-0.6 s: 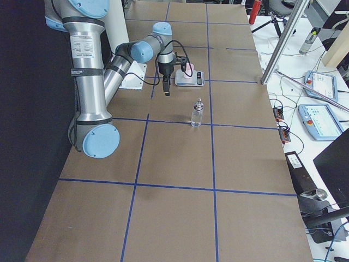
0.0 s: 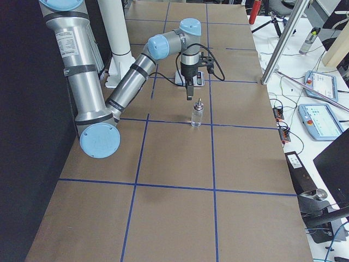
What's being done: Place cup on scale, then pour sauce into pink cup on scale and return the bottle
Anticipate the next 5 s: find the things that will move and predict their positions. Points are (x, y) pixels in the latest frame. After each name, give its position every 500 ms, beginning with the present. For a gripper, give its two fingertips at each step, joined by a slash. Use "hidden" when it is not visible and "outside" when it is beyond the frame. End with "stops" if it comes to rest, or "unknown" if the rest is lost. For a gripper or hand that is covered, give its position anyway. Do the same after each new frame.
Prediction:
robot's right gripper: (189, 89)/(190, 102) (200, 114)/(205, 130) (202, 144)/(207, 162) (199, 157)/(203, 176) (196, 163)/(199, 182) (193, 167)/(195, 186) stops

